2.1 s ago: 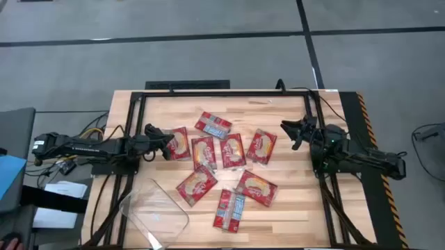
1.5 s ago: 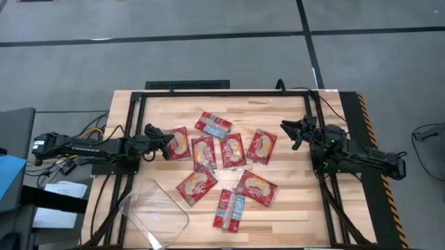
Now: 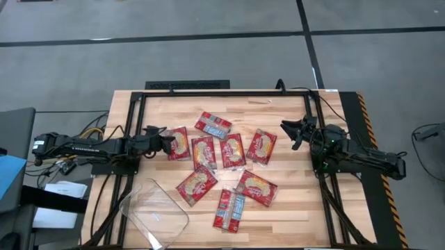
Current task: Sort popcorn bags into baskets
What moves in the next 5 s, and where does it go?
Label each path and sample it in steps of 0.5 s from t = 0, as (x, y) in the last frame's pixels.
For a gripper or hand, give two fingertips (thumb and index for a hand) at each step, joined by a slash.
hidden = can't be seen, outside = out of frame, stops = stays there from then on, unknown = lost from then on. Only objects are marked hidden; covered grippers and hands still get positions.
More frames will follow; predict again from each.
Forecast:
clear plastic basket: (154, 214) (154, 214) (154, 214) (154, 214) (154, 214) (154, 212) (154, 205) stops
hand on the left: outside outside outside outside outside (153, 246)/(166, 235) (160, 243)/(174, 230) outside outside outside outside
robot's left gripper: (175, 137)/(175, 137) (178, 131)/(179, 131) (178, 120)/(182, 124) (165, 120)/(173, 124) (169, 111)/(177, 114) (194, 114)/(201, 116) (202, 112)/(208, 112) (170, 115)/(180, 119) (156, 146)/(166, 145) (163, 146)/(173, 145) (175, 144)/(184, 143)
robot's right gripper: (280, 125)/(282, 122) (280, 125)/(282, 121) (281, 123)/(282, 121) (283, 122)/(283, 120) (259, 120)/(262, 116) (237, 122)/(241, 120) (230, 126)/(234, 124) (233, 126)/(237, 123) (222, 133)/(226, 128) (210, 138)/(214, 133) (210, 138)/(214, 133)

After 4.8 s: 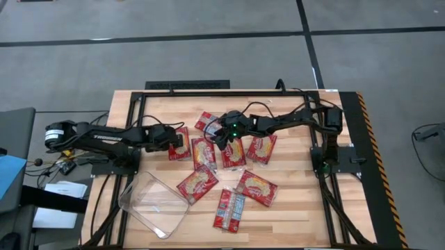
red popcorn bag: (179, 143) (184, 144) (185, 144) (186, 144) (187, 144) (189, 144) (190, 144) (190, 144) (189, 144) (179, 159) (168, 176)
red popcorn bag: (204, 154) (206, 154) (207, 153) (207, 153) (214, 153) (225, 153) stops
red popcorn bag: (232, 151) (232, 151) (232, 151) (232, 151) (237, 153) (248, 155) stops
red popcorn bag: (261, 147) (261, 147) (261, 147) (261, 147) (267, 147) (277, 149) stops
robot's left gripper: (169, 146)/(179, 144) (177, 144)/(186, 142) (178, 144)/(186, 142) (178, 145)/(187, 143) (179, 144)/(187, 143) (181, 144)/(189, 143) (179, 146)/(187, 145) (180, 147)/(188, 145) (184, 146)/(190, 145) (193, 146)/(193, 146) (177, 158)/(177, 159)
robot's right gripper: (210, 139)/(214, 133) (210, 134)/(213, 128) (204, 126)/(205, 125) (200, 142)/(200, 142) (218, 147)/(218, 146) (203, 141)/(204, 140) (203, 147)/(203, 146) (201, 149)/(201, 149) (199, 149)/(199, 149) (203, 127)/(203, 126) (220, 98)/(220, 97)

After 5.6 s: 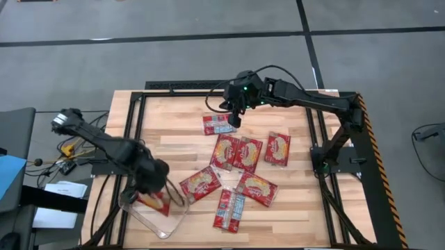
red popcorn bag: (154, 197) (152, 206) (155, 207) stops
red and blue popcorn bag: (220, 124) (220, 124) (220, 124) (220, 124) (220, 124) (220, 124) (222, 124) (219, 123) (217, 124) (225, 130) (209, 149)
robot's left gripper: (153, 193)/(152, 194) (151, 200)/(149, 201) (156, 201)/(152, 204) (167, 183)/(163, 193) (190, 117)/(197, 120) (201, 122)/(208, 121) (205, 128)/(212, 126) (207, 127)/(214, 126) (211, 128)/(216, 127) (219, 133)/(220, 133) (190, 146)/(190, 146)
robot's right gripper: (220, 108)/(220, 106) (220, 108)/(221, 107) (221, 109)/(222, 108) (226, 101)/(227, 98) (237, 106)/(239, 105) (241, 114)/(243, 112) (239, 119)/(241, 117) (235, 124)/(237, 122) (231, 125)/(233, 124) (240, 107)/(241, 105) (255, 93)/(257, 91)

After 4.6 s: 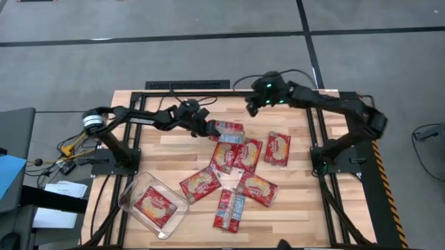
red and blue popcorn bag: (227, 132) (204, 154) (181, 175) (159, 197) (151, 204) (152, 206) (157, 207) (164, 207) stops
robot's left gripper: (220, 134)/(220, 134) (178, 151)/(178, 151) (158, 179)/(158, 179) (150, 199)/(150, 199) (143, 206)/(143, 206) (142, 208)/(142, 208) (136, 205)/(141, 212) (160, 170)/(164, 172) (180, 146)/(180, 146) (176, 142)/(176, 142) (173, 144)/(173, 144)
robot's right gripper: (244, 101)/(246, 99) (255, 94)/(256, 92) (251, 99)/(253, 97) (252, 100)/(253, 98) (252, 100)/(253, 98) (252, 100)/(253, 98) (252, 100)/(253, 98) (247, 109)/(248, 107) (233, 149)/(233, 149) (207, 179)/(207, 179) (206, 181)/(206, 181)

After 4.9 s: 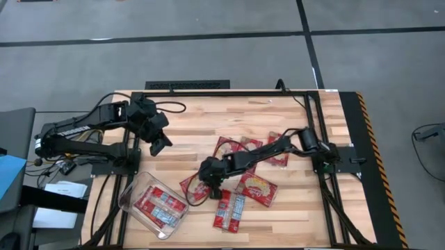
red popcorn bag: (225, 155) (228, 142) (229, 141) stops
red popcorn bag: (200, 184) (200, 152) (200, 151) (200, 150) (201, 151) (204, 152) (206, 154) (203, 154) (204, 153) (207, 156) (191, 173)
robot's left gripper: (172, 144)/(172, 144) (173, 138)/(173, 139) (173, 138)/(178, 142) (176, 141)/(182, 143) (181, 145)/(187, 146) (188, 147)/(193, 148) (191, 148)/(196, 149) (191, 148)/(196, 149) (194, 153)/(195, 153) (200, 150)/(200, 150) (171, 170)/(171, 170)
robot's right gripper: (204, 185)/(204, 184) (204, 149)/(204, 149) (203, 140)/(203, 139) (208, 152)/(208, 151) (210, 156)/(211, 155) (208, 153)/(209, 152) (215, 162)/(215, 162) (209, 159)/(209, 159) (209, 151)/(210, 150) (234, 124)/(234, 124) (255, 131)/(255, 131)

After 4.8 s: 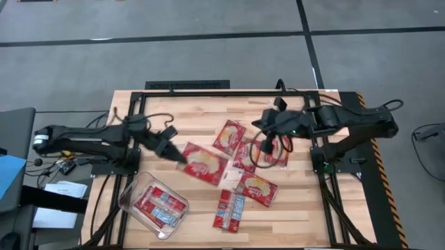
red popcorn bag: (202, 164) (173, 185) (156, 200) (153, 206) (156, 206) (160, 207) stops
robot's left gripper: (187, 161)/(187, 161) (159, 184)/(159, 184) (145, 206)/(145, 206) (141, 205)/(141, 205) (141, 201)/(142, 202) (139, 207)/(143, 209) (159, 137)/(159, 136) (174, 136)/(174, 136) (185, 134)/(185, 134) (188, 123)/(188, 123) (200, 132)/(206, 133)
robot's right gripper: (252, 124)/(253, 123) (253, 141)/(253, 139) (253, 146)/(254, 144) (253, 145)/(254, 144) (253, 145)/(254, 144) (253, 143)/(254, 141) (236, 126)/(236, 126) (224, 144)/(224, 144) (218, 143)/(218, 143) (207, 120)/(208, 120) (240, 112)/(240, 111)

